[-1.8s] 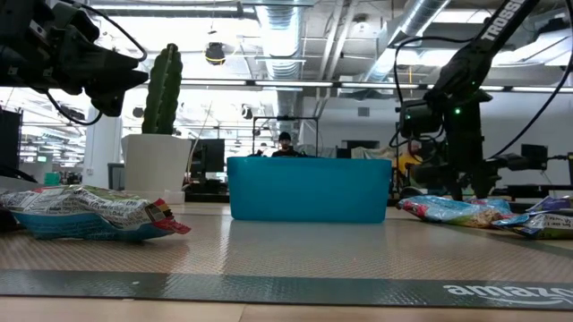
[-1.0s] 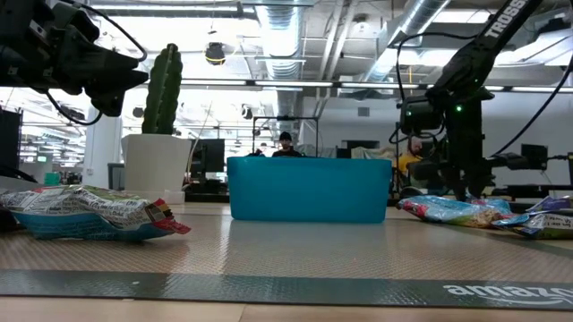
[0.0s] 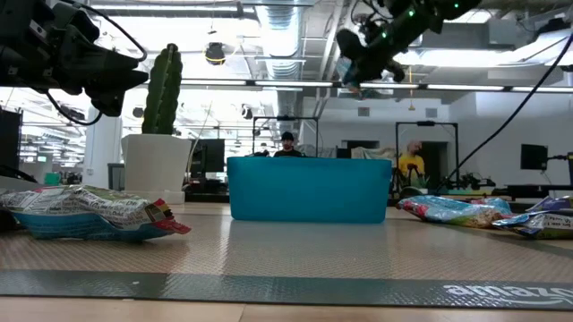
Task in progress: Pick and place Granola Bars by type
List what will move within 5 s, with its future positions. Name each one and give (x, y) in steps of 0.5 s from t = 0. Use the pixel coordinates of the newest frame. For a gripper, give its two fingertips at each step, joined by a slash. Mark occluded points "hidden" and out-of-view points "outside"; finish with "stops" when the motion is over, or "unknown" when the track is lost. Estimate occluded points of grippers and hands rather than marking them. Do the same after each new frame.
light blue granola bar: (353, 82) (332, 86) (318, 126) (316, 137) hidden hidden hidden hidden hidden hidden hidden
robot's right gripper: (343, 82)/(346, 83) (325, 89)/(328, 90) (317, 133)/(319, 134) (311, 140)/(316, 140) (312, 123)/(319, 126) (360, 92)/(365, 98) (427, 108)/(432, 115) (467, 132)/(477, 139) (503, 156)/(517, 160) (498, 168)/(512, 169) (512, 160)/(527, 159)

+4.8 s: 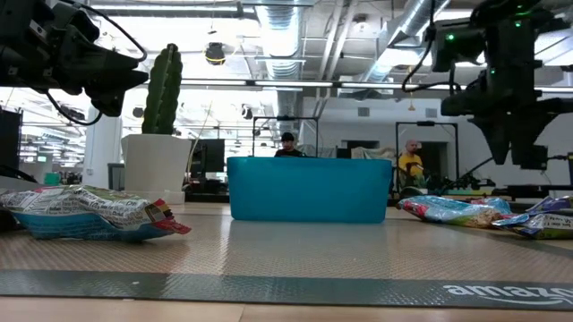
purple granola bar: (555, 208) (555, 208) (555, 208) (555, 208) (555, 208) (555, 208) (555, 210) (553, 211) (548, 212) (540, 212) (535, 211)
robot's right gripper: (501, 164)/(516, 163) (538, 156)/(554, 152) (563, 163)/outside (570, 172)/outside (558, 187)/outside outside (563, 208)/outside outside outside (519, 217)/(519, 217) (511, 215)/(517, 214)

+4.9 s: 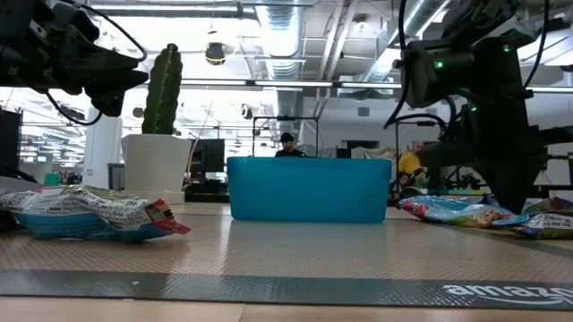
purple granola bar: (535, 211) (535, 211) (535, 211) (534, 211) (517, 203) (439, 139) (383, 65) (372, 39) (347, 85) (325, 128) hidden
robot's right gripper: (512, 214)/(514, 214) (507, 205)/(533, 199) (526, 213)/(557, 204) (528, 222)/(549, 217) (517, 218)/(524, 217) (429, 142)/(434, 143) (365, 66)/(368, 69) (371, 40)/(373, 42) (342, 89)/(344, 91) (315, 132)/(317, 133) (314, 136)/(317, 137)

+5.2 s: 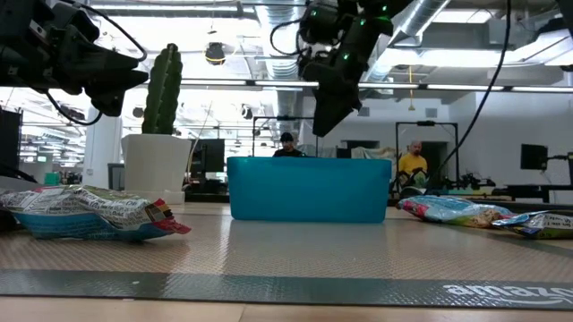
green and purple granola bar: (546, 224) (546, 224) (546, 224) (546, 224) (546, 224) (546, 224) (546, 224) (552, 225) (468, 139) (384, 52) (324, 21)
robot's right gripper: (316, 133)/(320, 135) (354, 92)/(356, 97) (493, 87)/(488, 96) outside outside/(567, 165) outside/(545, 178) outside/(536, 222) outside/(548, 232) (532, 187)/(517, 187) (376, 50)/(372, 57) outside

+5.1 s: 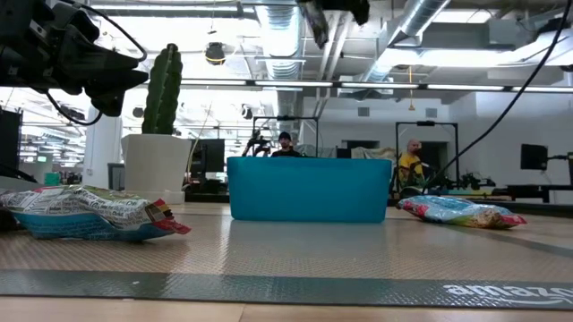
green and purple granola bar: (312, 14) (288, 91) (300, 154) (300, 157) hidden hidden hidden hidden hidden hidden hidden
robot's right gripper: (300, 2)/(301, 8) (282, 92)/(286, 94) (299, 156)/(302, 156) (299, 162)/(304, 162) (290, 144)/(300, 147) (328, 108)/(332, 115) (396, 72)/(388, 84) (428, 79)/(419, 92) (436, 76)/(427, 88) (446, 79)/(437, 91) (453, 86)/(444, 98)

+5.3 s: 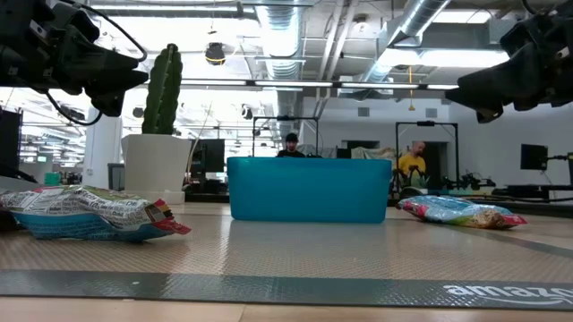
green and purple granola bar: (18, 207) (18, 207) (18, 207) (18, 207) (18, 207) (18, 207) (18, 207) (19, 208) (21, 210) (45, 186) (79, 148)
robot's left gripper: (147, 76)/(138, 66) (147, 76)/(138, 66) (145, 80)/(139, 61) (122, 96)/(119, 78) (106, 138)/(111, 122) (48, 153)/(60, 140) (63, 173)/(80, 164) (24, 190)/(44, 183) (21, 227)/(53, 221) (39, 217)/(50, 214) (182, 123)/(189, 116)

